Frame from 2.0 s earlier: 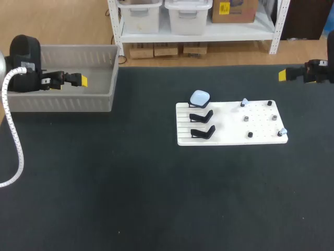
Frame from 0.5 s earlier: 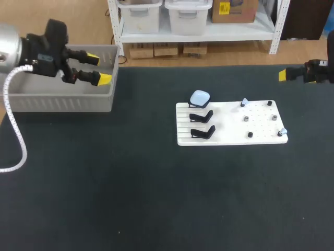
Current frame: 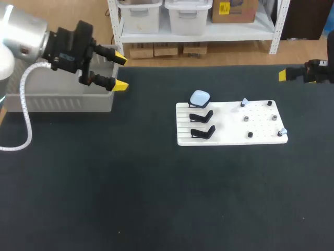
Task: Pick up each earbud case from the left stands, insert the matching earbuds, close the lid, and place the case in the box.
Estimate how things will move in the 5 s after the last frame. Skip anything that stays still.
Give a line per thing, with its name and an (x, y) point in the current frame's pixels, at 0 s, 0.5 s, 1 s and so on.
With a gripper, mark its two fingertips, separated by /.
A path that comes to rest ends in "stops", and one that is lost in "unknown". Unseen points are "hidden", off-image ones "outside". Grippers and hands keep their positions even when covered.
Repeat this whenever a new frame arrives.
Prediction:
robot's left gripper: (125, 63)/(126, 85) (131, 63)/(128, 84) (144, 65)/(141, 87) (168, 73)/(164, 94) (179, 80)/(175, 100) (181, 87)/(180, 107) (185, 89)/(184, 108) (192, 90)/(191, 107) (194, 90)/(193, 104) (196, 91)/(196, 104) (198, 94)/(198, 104)

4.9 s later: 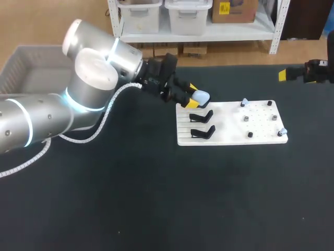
light blue earbud case: (200, 98) (200, 98) (200, 98) (201, 97) (200, 89) (198, 77) (203, 77) (206, 80) stops
robot's left gripper: (197, 93)/(197, 104) (198, 94)/(198, 104) (198, 96)/(198, 105) (199, 97)/(199, 103) (199, 91)/(199, 96) (196, 72)/(196, 78) (204, 76)/(203, 82) (208, 81)/(208, 87) stops
robot's right gripper: (280, 78)/(304, 80) (280, 78)/(304, 80) (280, 78)/(304, 80) (280, 78)/(304, 80) (280, 78)/(304, 80) (280, 78)/(304, 80) (280, 78)/(304, 80) (280, 78)/(304, 80) (280, 78)/(304, 80) (280, 78)/(303, 79) (255, 75)/(279, 72)

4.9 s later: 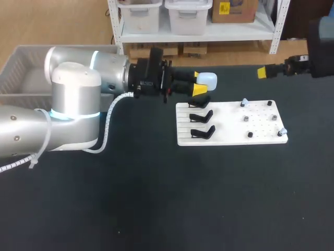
robot's right gripper: (261, 75)/(284, 72) (233, 85)/(258, 80) (215, 90)/(240, 86) (209, 90)/(235, 86) (208, 88)/(234, 86) (210, 83)/(236, 81) (217, 65)/(243, 60) (246, 85)/(277, 78) (266, 120)/(300, 112) (273, 132)/(304, 124) (268, 132)/(298, 124)

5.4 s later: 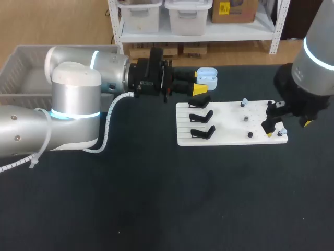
light blue earbud: (283, 132) (283, 132) (283, 132) (283, 132) (283, 132) (283, 132) (284, 132) (280, 123) (270, 110) (262, 109) (258, 98)
robot's right gripper: (270, 134)/(301, 125) (271, 133)/(300, 123) (276, 133)/(295, 126) (278, 134)/(291, 129) (279, 134)/(288, 130) (279, 134)/(288, 130) (282, 133)/(287, 131) (278, 125)/(284, 123) (263, 109)/(270, 109) (260, 111)/(267, 110) (258, 99)/(265, 100)

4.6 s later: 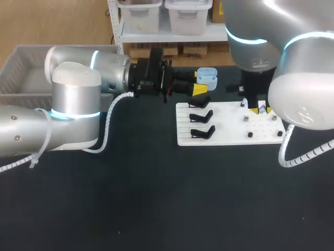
light blue earbud: (262, 109) (257, 95) (243, 90) (237, 86) (230, 81) (216, 74) (211, 74) (209, 74) (209, 74) (210, 75) (210, 77)
robot's right gripper: (260, 111)/(267, 111) (255, 96)/(262, 97) (242, 91)/(248, 94) (241, 91)/(248, 93) (230, 78)/(236, 81) (216, 74)/(222, 77) (211, 75)/(216, 77) (209, 72)/(214, 75) (210, 73)/(215, 76) (210, 74)/(215, 77) (206, 71)/(218, 77)

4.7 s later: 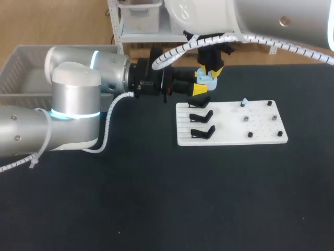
robot's right gripper: (210, 75)/(215, 78) (204, 65)/(221, 74) (234, 57)/(249, 62) (256, 68)/(275, 74) (247, 86)/(263, 89) (242, 99)/(257, 103) (241, 101)/(255, 105) (242, 100)/(254, 104) (242, 102)/(252, 106) (242, 102)/(250, 105) (243, 102)/(248, 104)

